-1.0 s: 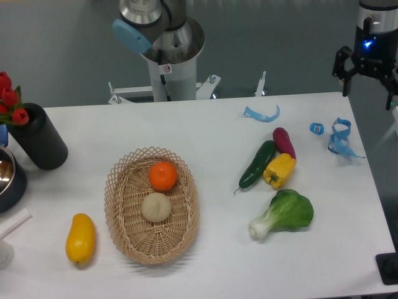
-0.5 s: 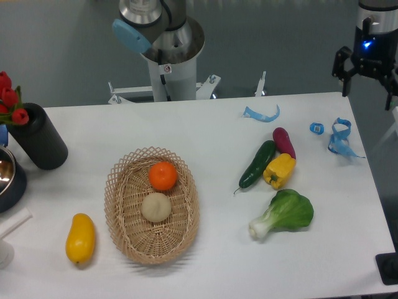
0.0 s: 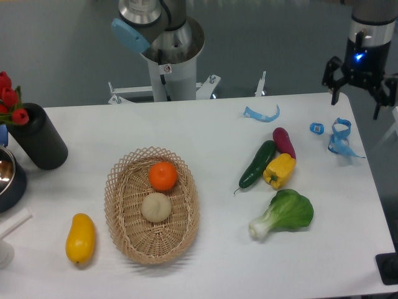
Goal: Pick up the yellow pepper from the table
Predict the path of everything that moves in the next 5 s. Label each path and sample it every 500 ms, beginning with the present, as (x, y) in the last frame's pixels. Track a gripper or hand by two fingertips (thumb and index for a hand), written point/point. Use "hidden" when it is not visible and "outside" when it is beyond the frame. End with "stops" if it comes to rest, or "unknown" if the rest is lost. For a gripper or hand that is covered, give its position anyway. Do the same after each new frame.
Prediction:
yellow bell pepper: (279, 171) (279, 171) (279, 171) (279, 171) (279, 171) (281, 171) (282, 172) (282, 172) (283, 173) (308, 168) (333, 163)
wicker basket: (152, 206) (152, 206) (152, 206) (152, 204) (146, 218) stops
orange: (163, 176) (163, 176) (163, 176) (163, 175) (139, 187) stops
round beige bun: (156, 207) (156, 207) (156, 207) (155, 206) (150, 218) stops
human hand: outside outside outside (141, 274)/(150, 255) (157, 281)/(180, 260) outside outside outside outside outside outside
gripper: (374, 118)/(336, 104) (355, 144)/(319, 129) (332, 156)/(300, 140) (304, 177)/(275, 159) (297, 179)/(269, 161) (302, 178)/(275, 162) (298, 177)/(270, 160) (297, 178)/(269, 160) (292, 177)/(276, 167) (295, 175)/(284, 168) (342, 166)/(328, 160)

